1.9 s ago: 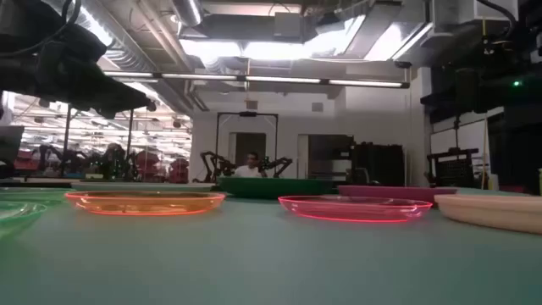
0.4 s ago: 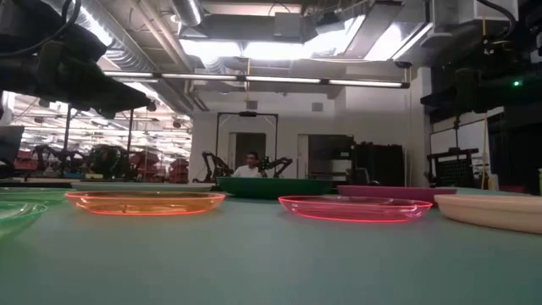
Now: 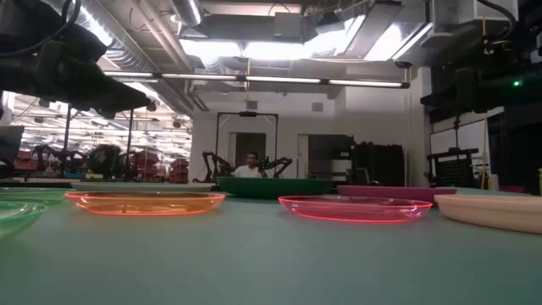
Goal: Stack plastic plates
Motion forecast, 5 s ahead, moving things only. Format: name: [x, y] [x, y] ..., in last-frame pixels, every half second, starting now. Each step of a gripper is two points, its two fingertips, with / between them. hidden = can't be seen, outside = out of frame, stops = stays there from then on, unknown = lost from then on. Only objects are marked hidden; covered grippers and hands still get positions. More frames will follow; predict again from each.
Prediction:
robot's right gripper: [422, 101]/[423, 101] [419, 94]/[420, 94] [419, 91]/[421, 94] [416, 79]/[417, 93] [418, 61]/[417, 79] [421, 34]/[417, 55] [378, 26]/[381, 43] [336, 41]/[342, 53] [319, 68]/[320, 79] [324, 126]/[324, 132] [323, 135]/[324, 137]

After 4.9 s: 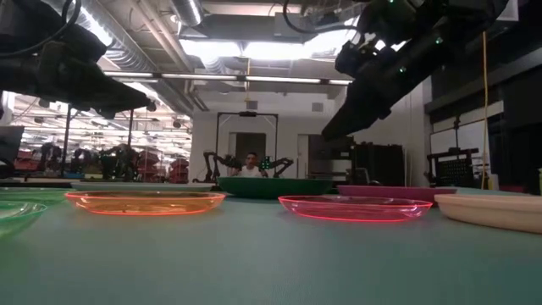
dark green plate: [276, 187] [276, 187] [276, 187] [276, 187] [276, 187] [276, 183] [275, 177] [275, 170] [257, 147] [226, 112] [207, 93]
robot's left gripper: [147, 102]/[143, 98] [147, 102]/[143, 98] [147, 102]/[143, 98] [148, 103]/[144, 99] [148, 103]/[144, 99] [148, 103]/[144, 99] [148, 103]/[144, 99] [148, 101]/[145, 96] [152, 62]/[148, 56] [152, 60]/[148, 53] [147, 55]/[140, 42]
robot's right gripper: [323, 135]/[324, 138] [304, 131]/[306, 133] [282, 155]/[284, 152] [283, 182]/[284, 176] [288, 197]/[288, 191] [288, 194]/[288, 193] [287, 193]/[287, 192] [272, 173]/[272, 173] [248, 135]/[248, 135] [227, 103]/[227, 103] [219, 97]/[219, 97]

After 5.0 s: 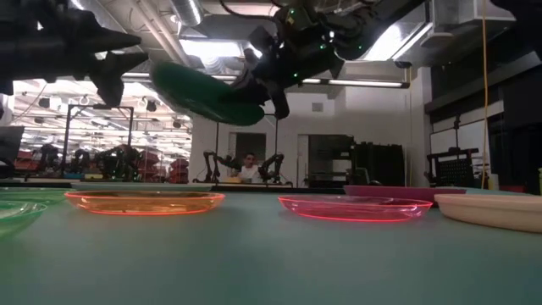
dark green plate: [207, 93] [208, 119] [212, 125] [213, 130] [208, 130] [203, 131] [194, 133] [169, 139] [143, 145] [142, 162] [145, 175]
robot's left gripper: [147, 55]/[140, 42] [153, 58]/[151, 45] [167, 36]/[168, 27] [192, 70]/[192, 66] [182, 107]/[181, 106] [179, 120]/[177, 119] [178, 119]/[178, 119] [175, 125]/[174, 125] [162, 134]/[162, 134] [168, 157]/[168, 157] [165, 178]/[165, 178]
robot's right gripper: [219, 97]/[219, 97] [224, 125]/[224, 125] [226, 128]/[226, 128] [229, 132]/[229, 132] [228, 132]/[228, 132] [228, 130]/[228, 130] [227, 129]/[226, 128] [230, 134]/[226, 126] [231, 135]/[227, 126] [230, 136]/[226, 126] [260, 135]/[256, 127]

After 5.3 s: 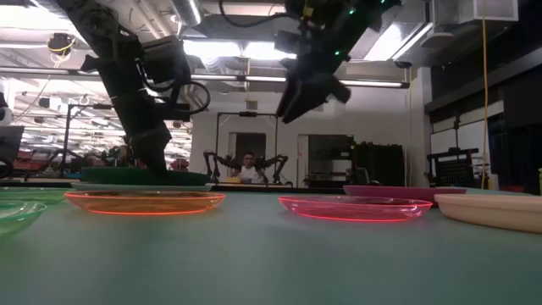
opaque magenta plate: [405, 195] [405, 195] [405, 195] [405, 195] [405, 195] [405, 195] [405, 195] [405, 195] [370, 173] [319, 131] [285, 113]
robot's left gripper: [164, 178]/[165, 178] [163, 178]/[165, 181] [170, 163]/[171, 165] [174, 160]/[175, 161] [175, 159]/[176, 160] [176, 158]/[178, 159] [179, 156]/[181, 157] [185, 154]/[187, 154] [222, 121]/[222, 118] [243, 78]/[241, 77] [245, 65]/[241, 63]
robot's right gripper: [284, 120]/[279, 115] [334, 113]/[328, 111] [379, 113]/[369, 113] [433, 145]/[421, 143] [452, 183]/[439, 178] [445, 194]/[433, 188] [444, 206]/[432, 199] [436, 208]/[435, 207] [396, 176]/[395, 176] [345, 126]/[345, 126] [322, 111]/[322, 111]

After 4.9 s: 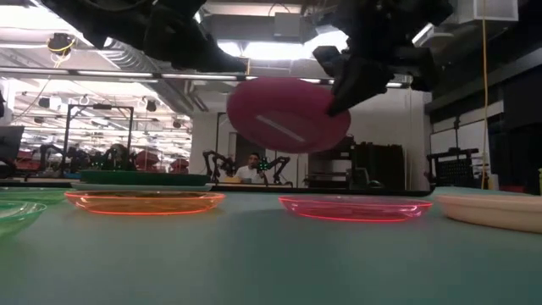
opaque magenta plate: [289, 114] [268, 108] [267, 108] [265, 107] [263, 107] [255, 110] [247, 114] [239, 120] [217, 131] [178, 149] [161, 157]
robot's left gripper: [245, 66]/[242, 64] [244, 74]/[238, 70] [245, 70]/[239, 64] [242, 73]/[236, 67] [234, 90]/[227, 85] [230, 92]/[228, 90] [230, 92]/[229, 92] [235, 100]/[234, 100] [228, 118]/[228, 118] [194, 147]/[194, 147] [174, 158]/[175, 159]
robot's right gripper: [327, 113]/[327, 113] [310, 105]/[310, 105] [311, 104]/[311, 104] [313, 106]/[313, 106] [304, 99]/[304, 99] [300, 96]/[300, 96] [298, 97]/[291, 93] [301, 98]/[292, 90] [316, 85]/[306, 79] [334, 96]/[323, 91] [334, 96]/[323, 91]

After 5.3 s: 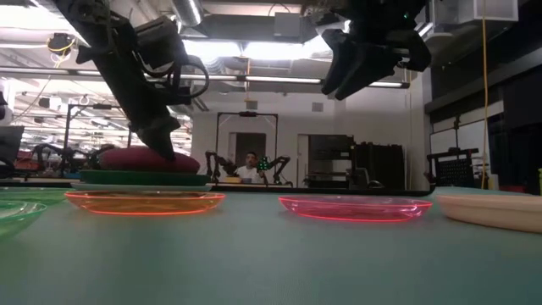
opaque magenta plate: [150, 162] [149, 168] [147, 176] stops
beige plate: [517, 213] [517, 213] [517, 213] [517, 213] [517, 213] [520, 213] [528, 214] [535, 214] [522, 202] [449, 158] [379, 118]
robot's left gripper: [173, 159]/[173, 160] [172, 159]/[174, 160] [171, 158]/[175, 162] [175, 156]/[179, 159] [176, 156]/[179, 159] [176, 156]/[179, 159] [176, 156]/[179, 159] [176, 156]/[180, 159] [183, 152]/[187, 154] [203, 141]/[207, 142] [242, 96]/[242, 92]
robot's right gripper: [336, 97]/[325, 93] [337, 98]/[325, 93] [366, 114]/[355, 113] [435, 128]/[423, 133] [488, 187]/[472, 187] [509, 205]/[491, 205] [515, 212]/[510, 211] [513, 211]/[512, 211] [504, 202]/[504, 203] [429, 154]/[429, 154] [359, 129]/[359, 129]

